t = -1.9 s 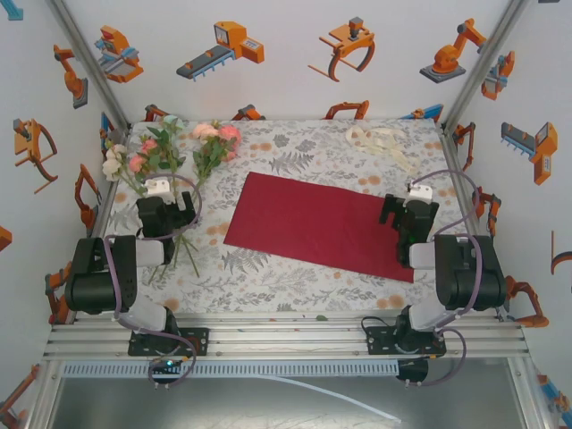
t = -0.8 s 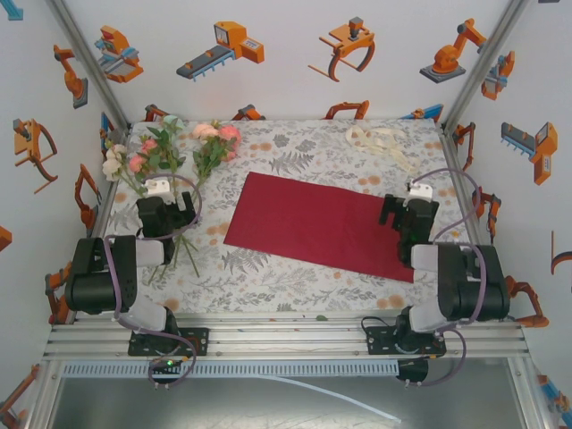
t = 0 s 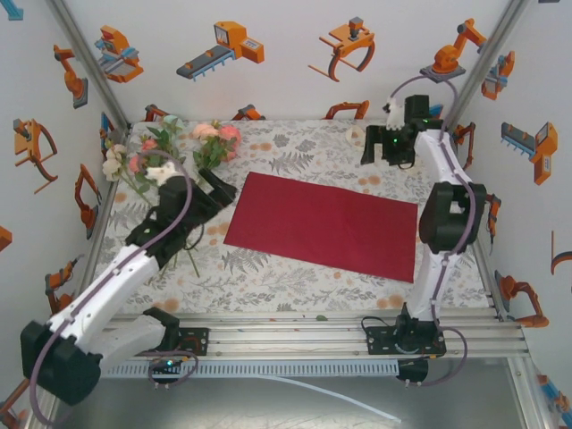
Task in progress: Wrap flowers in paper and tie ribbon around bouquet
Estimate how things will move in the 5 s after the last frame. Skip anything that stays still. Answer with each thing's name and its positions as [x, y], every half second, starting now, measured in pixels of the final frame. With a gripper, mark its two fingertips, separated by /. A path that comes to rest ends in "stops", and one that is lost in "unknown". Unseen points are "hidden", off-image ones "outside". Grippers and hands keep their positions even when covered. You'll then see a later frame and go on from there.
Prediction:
red and brown wrapping paper: [324, 226] [324, 226] [319, 231] [323, 229] [327, 228] [332, 224] [338, 206] [335, 199] [333, 197] stops
robot's left gripper: [197, 195]/[220, 177] [232, 233]/[248, 207] [232, 252]/[246, 225] [238, 244]/[254, 220] [239, 233]/[255, 209] [230, 184]/[250, 161] [253, 175]/[266, 151] [265, 170]/[272, 149] [267, 163]/[268, 161] [268, 165]/[270, 157] [267, 166]/[267, 166]
robot's right gripper: [364, 150]/[389, 151] [324, 181]/[344, 177] [323, 184]/[338, 182] [323, 190]/[337, 188] [331, 203]/[335, 202] [348, 170]/[348, 170] [318, 170]/[318, 170] [311, 173]/[311, 173] stops

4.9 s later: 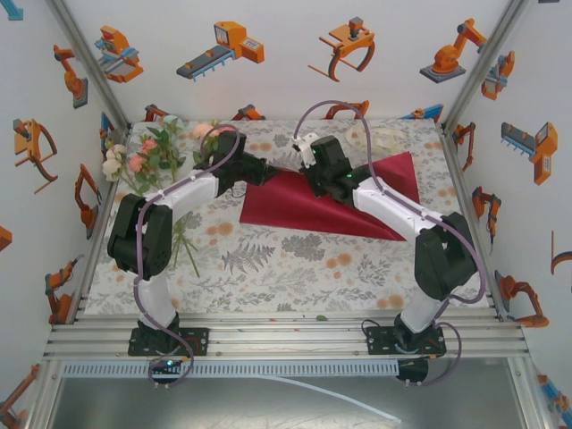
red and brown wrapping paper: [333, 198] [318, 199] [322, 208] [326, 217] [329, 223] [331, 223] [342, 208] [336, 201] [334, 203] [333, 208] [333, 210]
robot's left gripper: [268, 166]/[268, 166] [272, 134]/[272, 134] [284, 137]/[284, 137] [287, 136]/[287, 136] [286, 135]/[286, 135] [287, 137]/[287, 137] [287, 137]/[287, 137] [272, 149]/[272, 149] [266, 152]/[266, 152] stops
robot's right gripper: [309, 173]/[309, 173] [289, 165]/[301, 160] [327, 145]/[342, 146] [300, 155]/[315, 156] [296, 170]/[319, 167] [295, 186]/[321, 177] [315, 179]/[321, 177] [337, 167]/[337, 167] [312, 161]/[333, 156] [277, 169]/[297, 157] [284, 163]/[290, 158]

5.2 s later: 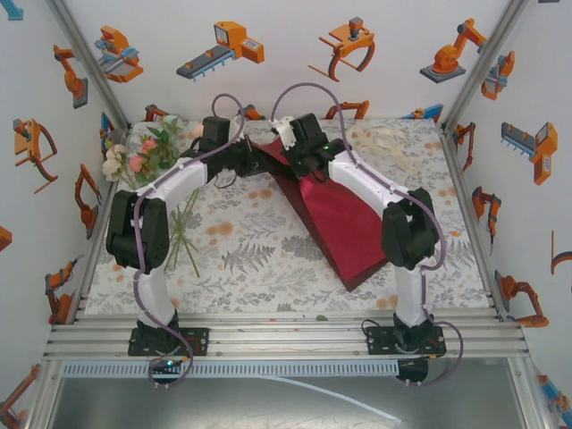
red and brown wrapping paper: [333, 210] [288, 213] [277, 225] [279, 232] [282, 231] [295, 224] [291, 221] [295, 224] [300, 228] stops
robot's left gripper: [266, 156]/[266, 156] [222, 163]/[222, 163] [217, 160]/[225, 158] [241, 192]/[249, 190] [248, 214]/[253, 214] [251, 183]/[256, 183] [233, 178]/[236, 177] [230, 220]/[230, 220] [239, 200]/[239, 200] [241, 183]/[241, 183] [221, 220]/[221, 220]
robot's right gripper: [291, 157]/[291, 157] [366, 137]/[366, 137] [361, 172]/[372, 173] [377, 167]/[398, 174] [365, 162]/[382, 170] [380, 171]/[400, 180] [364, 186]/[364, 186] [366, 185]/[366, 185] [386, 221]/[386, 221] [385, 214]/[385, 214] [376, 199]/[376, 199]

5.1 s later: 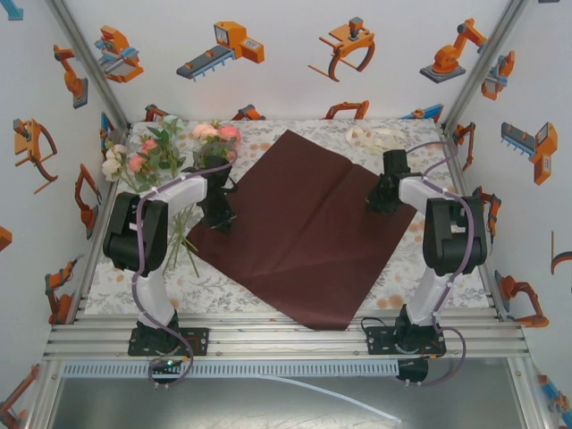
red and brown wrapping paper: [304, 229] [312, 223] stops
peach flower stem: [194, 182] [194, 182] [194, 182] [194, 182] [195, 177] [197, 171] [208, 141] [261, 103] [288, 134] [282, 149] [279, 159]
robot's left gripper: [222, 220]/[222, 220] [236, 197]/[236, 197] [226, 183]/[230, 182] [192, 175]/[198, 175] [195, 182]/[200, 183] [198, 183]/[199, 183] [190, 140]/[190, 140] [280, 115]/[280, 115] [295, 138]/[295, 138] [282, 157]/[282, 157] [282, 159]/[285, 157]
robot's right gripper: [377, 199]/[377, 199] [391, 206]/[391, 206] [386, 186]/[389, 189] [380, 169]/[392, 178] [382, 174]/[395, 183] [383, 175]/[396, 184] [385, 169]/[399, 178] [384, 165]/[399, 175] [384, 168]/[405, 180] stops

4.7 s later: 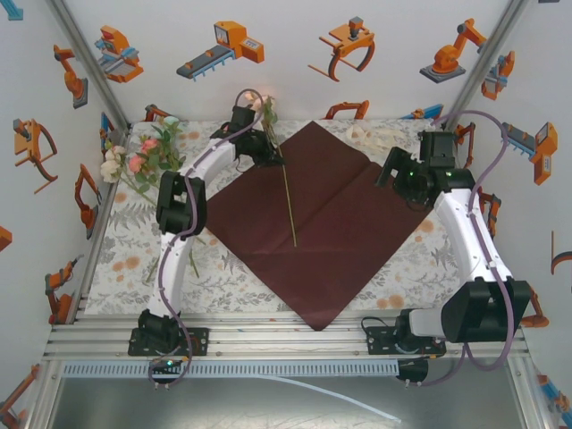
peach flower stem: [277, 152] [280, 164] [280, 166] stops
pink flower stem: [200, 185] [200, 185] [200, 185] [200, 185] [201, 180] [202, 168] [229, 142] [287, 131] [305, 152] [307, 165] [309, 172]
robot's left gripper: [281, 152]/[281, 152] [277, 156]/[281, 153] [189, 130]/[198, 128] [195, 178]/[205, 179] [195, 179]/[205, 181] [199, 181]/[199, 181] [211, 121]/[211, 121] [305, 130]/[305, 130] [304, 147]/[305, 146] [293, 141]/[297, 140] [172, 133]/[180, 131]

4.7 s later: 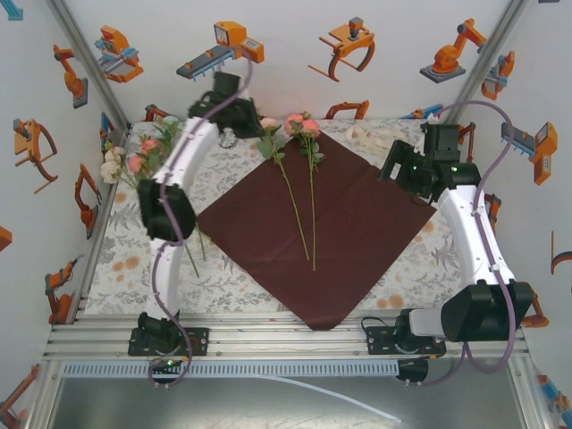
pale blue flower stem: [178, 170] [178, 170] [178, 170] [178, 169] [171, 138] [191, 92] [248, 100] [276, 139] [292, 165] stops
robot's left gripper: [257, 121]/[262, 120] [160, 166]/[169, 164] [172, 172]/[182, 168] [174, 166]/[178, 164] [169, 140]/[169, 140] [168, 73]/[168, 73] [280, 101]/[280, 101] [288, 137]/[288, 137] [290, 159]/[293, 157] [271, 132]/[278, 127] [141, 132]/[151, 126]
robot's right gripper: [387, 165]/[410, 175] [386, 170]/[409, 180] [386, 169]/[408, 180] [388, 169]/[411, 180] [389, 166]/[412, 177] [387, 167]/[410, 178] [387, 166]/[410, 178] [390, 168]/[413, 180] [390, 169]/[412, 181] [390, 169]/[413, 180] [369, 168]/[391, 177]

